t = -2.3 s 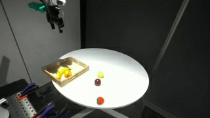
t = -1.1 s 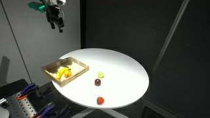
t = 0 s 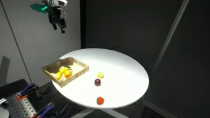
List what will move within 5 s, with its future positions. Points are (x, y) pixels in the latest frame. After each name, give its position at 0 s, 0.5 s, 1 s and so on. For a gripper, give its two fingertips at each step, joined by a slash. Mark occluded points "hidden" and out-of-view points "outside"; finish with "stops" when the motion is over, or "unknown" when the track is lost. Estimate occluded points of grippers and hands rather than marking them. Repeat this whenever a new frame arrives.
gripper: (63, 33)/(56, 30) (70, 33)/(63, 31) (78, 35)/(71, 33) (84, 39)/(78, 37) (88, 47)/(81, 45) (88, 54)/(82, 51) (89, 56)/(82, 53) (89, 56)/(82, 53) (89, 56)/(83, 53) (92, 58)/(86, 54) (96, 61)/(90, 57)

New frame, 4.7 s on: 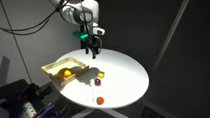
gripper: (94, 59)/(87, 54) (97, 63)/(91, 59) (98, 70)/(92, 65) (100, 75)/(94, 70) (102, 77)/(95, 71) (101, 77)/(95, 71) (101, 79)/(95, 73) (101, 81)/(95, 75) (101, 83)/(95, 77) (103, 83)/(97, 77) (104, 85)/(98, 79)

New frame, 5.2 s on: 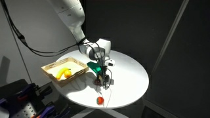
dark red plum: (98, 82) (98, 82) (98, 82) (98, 82) (98, 82) (98, 82) (98, 82) (98, 83) (98, 83) (98, 80) (97, 77)
gripper: (104, 85)/(98, 79) (104, 85)/(98, 79) (103, 85)/(97, 80) (103, 86)/(97, 80) (103, 86)/(97, 80) (103, 86)/(97, 80) (102, 85)/(97, 79) (102, 86)/(96, 80) (101, 85)/(97, 82) (101, 84)/(97, 80) (100, 80)/(97, 76)

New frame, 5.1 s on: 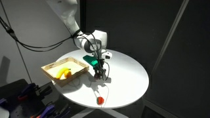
dark red plum: (97, 76) (91, 73) (85, 70) (81, 68) (79, 67) (79, 67) (79, 67) (79, 66) (78, 64) stops
gripper: (100, 79)/(96, 76) (95, 74)/(91, 71) (88, 72)/(83, 70) (84, 70)/(79, 68) (83, 69)/(78, 67) (83, 69)/(78, 67) (83, 69)/(78, 67) (83, 68)/(78, 66) (81, 66)/(76, 64) (80, 64)/(75, 63) (81, 64)/(76, 63)

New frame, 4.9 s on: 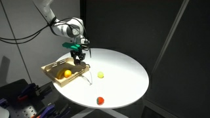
dark red plum: (77, 62) (78, 64) (77, 65) (77, 65) (77, 65) (79, 69) stops

